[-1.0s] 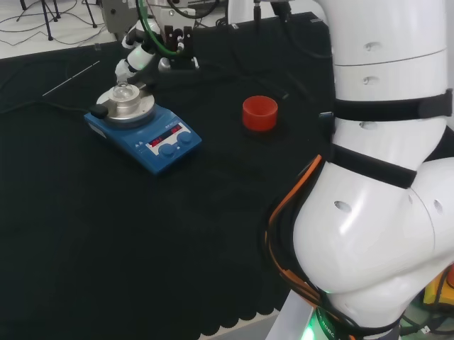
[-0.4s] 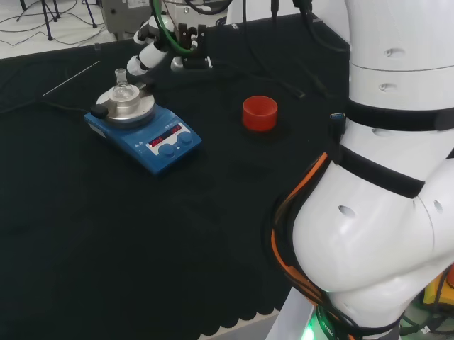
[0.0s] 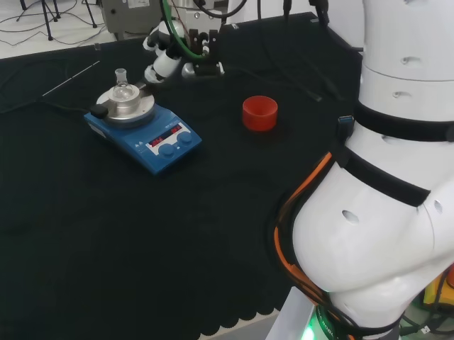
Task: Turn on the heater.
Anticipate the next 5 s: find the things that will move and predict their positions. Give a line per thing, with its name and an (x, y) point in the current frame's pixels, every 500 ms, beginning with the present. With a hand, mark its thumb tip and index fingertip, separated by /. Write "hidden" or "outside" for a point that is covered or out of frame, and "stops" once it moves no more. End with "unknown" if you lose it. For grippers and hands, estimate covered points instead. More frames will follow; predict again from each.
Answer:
white and black robot hand: (150, 78)/(148, 47) (170, 94)/(160, 63) (178, 109)/(165, 83) (184, 116)/(167, 95) (190, 120)/(165, 103) (193, 125)/(166, 110) (194, 130)/(167, 118) (193, 135)/(166, 124) (192, 140)/(165, 130) (190, 145)/(163, 136) (191, 148)/(164, 139)

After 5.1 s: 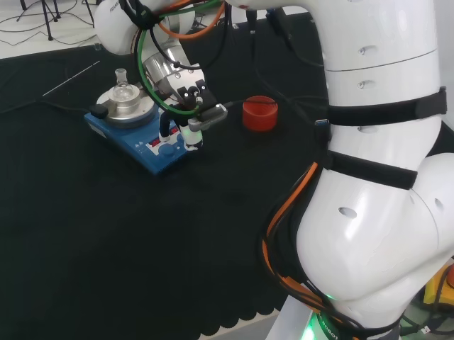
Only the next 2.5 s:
robot's hand: (191, 131) (191, 132) (192, 133) (192, 135) (192, 135) (189, 121)

